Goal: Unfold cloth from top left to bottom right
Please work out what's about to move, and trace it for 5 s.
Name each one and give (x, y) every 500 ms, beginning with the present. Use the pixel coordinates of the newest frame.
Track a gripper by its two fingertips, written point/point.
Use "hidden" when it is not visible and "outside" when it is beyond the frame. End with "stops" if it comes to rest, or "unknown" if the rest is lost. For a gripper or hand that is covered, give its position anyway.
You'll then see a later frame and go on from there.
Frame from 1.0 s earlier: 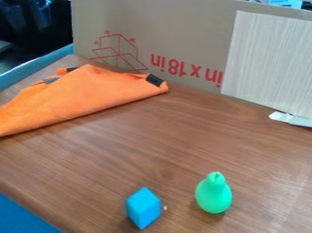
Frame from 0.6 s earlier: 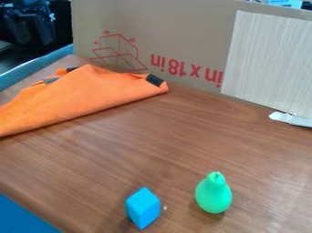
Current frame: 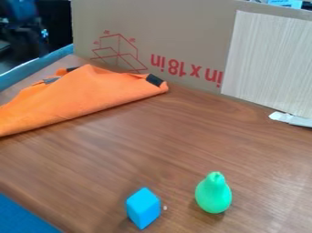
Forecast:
orange cloth: (74, 97) (74, 97) (74, 97) (74, 97) (74, 97) (74, 97) (73, 98) (72, 98) (71, 99) (71, 101) (78, 112)
black robot gripper: (25, 53)/(43, 55) (24, 58)/(40, 60) (27, 66)/(43, 71) (34, 73)/(47, 77) (44, 79)/(53, 80) (55, 84)/(59, 83) (64, 83)/(69, 84) (74, 83)/(79, 84) (83, 91)/(88, 93) (90, 112)/(95, 114) (95, 140)/(99, 142)

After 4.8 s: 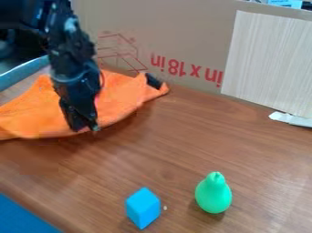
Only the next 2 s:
orange cloth: (73, 105) (82, 120) (80, 123) (79, 126) (78, 128)
black robot gripper: (92, 128)/(97, 130) (95, 153)/(100, 156) (87, 159)/(95, 164) (78, 166)/(89, 171) (73, 170)/(86, 176)

